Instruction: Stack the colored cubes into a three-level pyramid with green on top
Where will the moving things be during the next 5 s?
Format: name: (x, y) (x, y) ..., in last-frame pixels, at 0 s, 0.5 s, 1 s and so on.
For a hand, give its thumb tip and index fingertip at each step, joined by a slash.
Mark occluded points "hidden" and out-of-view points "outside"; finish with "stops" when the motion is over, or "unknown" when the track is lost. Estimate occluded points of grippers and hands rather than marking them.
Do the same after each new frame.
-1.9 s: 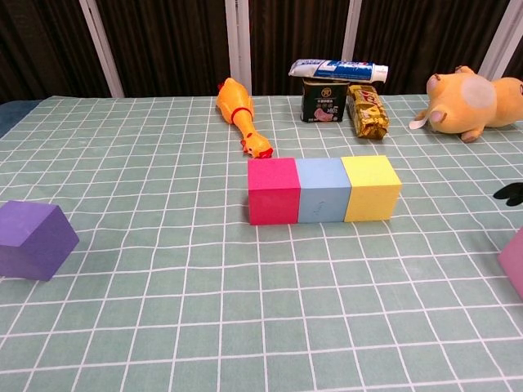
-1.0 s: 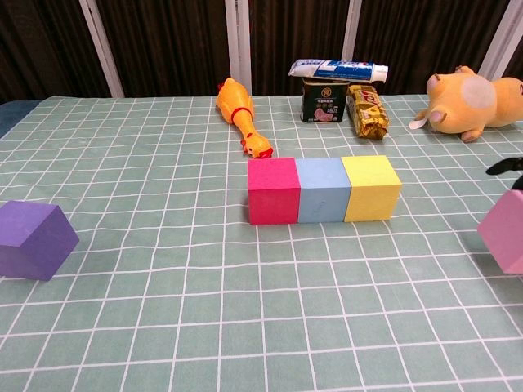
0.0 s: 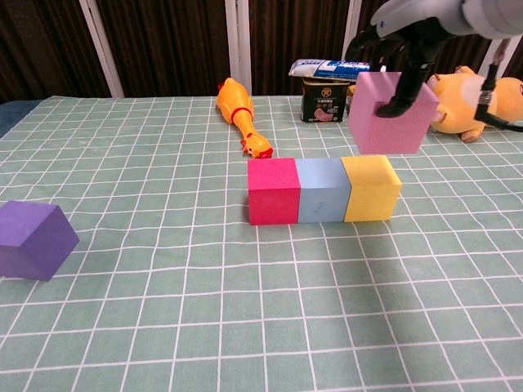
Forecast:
pink cube: (393, 112) (351, 127) (351, 138) (353, 145) (353, 149) (355, 146) (355, 148) (354, 148) (355, 149) stops
right robot hand: (378, 113)/(347, 59) (333, 129)/(310, 78) (333, 140)/(311, 89) (336, 146)/(315, 95) (336, 150)/(315, 100) (338, 148)/(316, 97) (339, 150)/(317, 100) (337, 150)/(316, 100) (340, 151)/(318, 100) (341, 154)/(320, 104) (341, 156)/(319, 105)

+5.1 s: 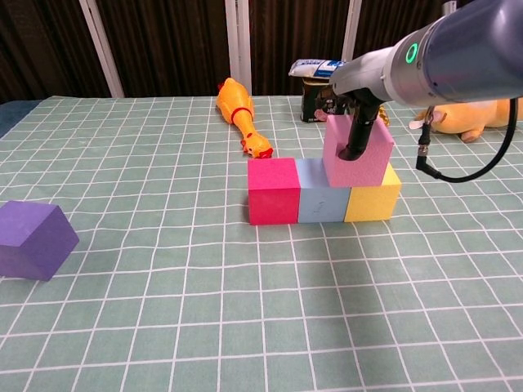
purple cube: (27, 240) (27, 240) (27, 240) (27, 240) (27, 240) (27, 240) (27, 240) (27, 240) (34, 223) (73, 169) (144, 113)
left robot hand: outside outside outside outside outside outside (0, 222)/(44, 143) (0, 246)/(60, 171) (5, 231)/(71, 163) (44, 174)/(101, 108) (123, 113)/(167, 52)
right robot hand: (342, 156)/(319, 105) (345, 152)/(320, 99) (347, 145)/(320, 88) (447, 110)/(418, 36) outside outside outside outside outside outside outside

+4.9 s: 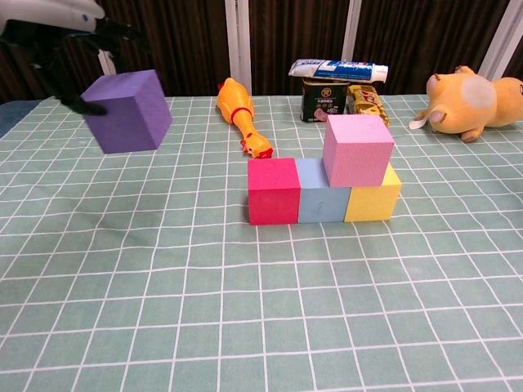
purple cube: (127, 112) (211, 117) (243, 131) (271, 136) (288, 144) (295, 149) (302, 149) (306, 147) stops
left robot hand: (105, 112)/(150, 51) (199, 116)/(235, 56) (235, 131)/(262, 73) (263, 136)/(287, 79) (280, 144)/(304, 88) (288, 149)/(311, 93) (293, 151)/(316, 95) (298, 149)/(321, 93) (301, 150)/(324, 94) stops

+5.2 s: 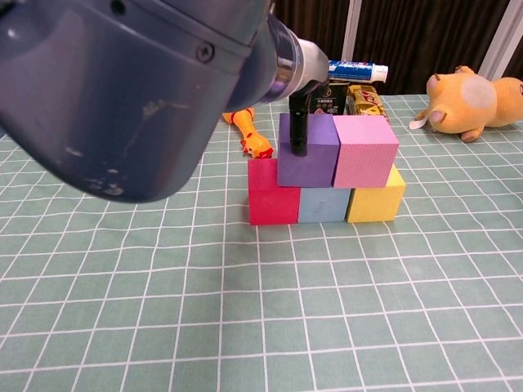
left robot hand: (300, 154)/(324, 96) (301, 157)/(324, 95) (295, 160)/(320, 90) (274, 153)/(302, 82) (262, 148)/(294, 79) (275, 153)/(306, 85) (276, 155)/(310, 88) (266, 147)/(299, 77) (209, 114)/(234, 45) (143, 138)/(175, 66) (136, 202)/(181, 128)

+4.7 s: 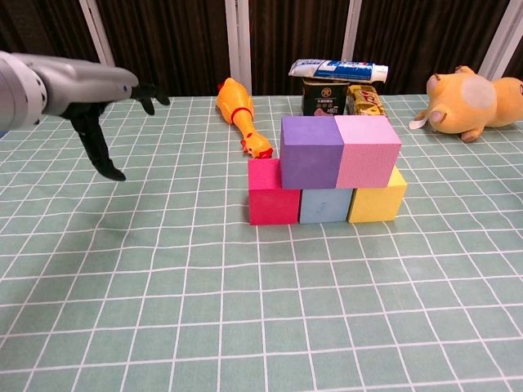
left robot hand: (123, 178)/(168, 103) (148, 224)/(193, 151) (180, 244)/(224, 171) (203, 246)/(245, 174) (209, 245)/(249, 174) (178, 203)/(219, 124) (98, 121)/(134, 26) (22, 83)/(52, 1) outside outside outside

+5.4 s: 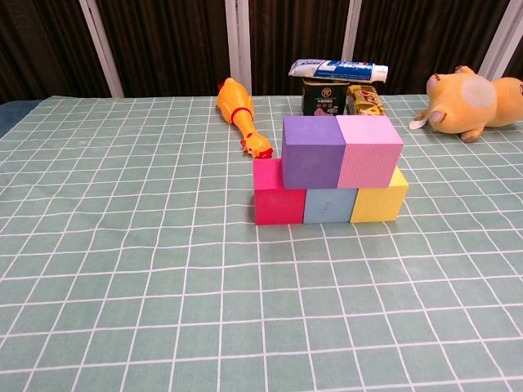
green cube: hidden hidden (483, 46) (406, 84) (373, 89) (354, 87) (351, 94) (354, 96) (356, 96) stops
right robot hand: outside outside (499, 51)/(448, 0) (412, 88)/(365, 39) (370, 92)/(340, 44) (348, 89)/(330, 41) (345, 98)/(328, 49) (348, 100)/(330, 51) (350, 101)/(331, 52) stops

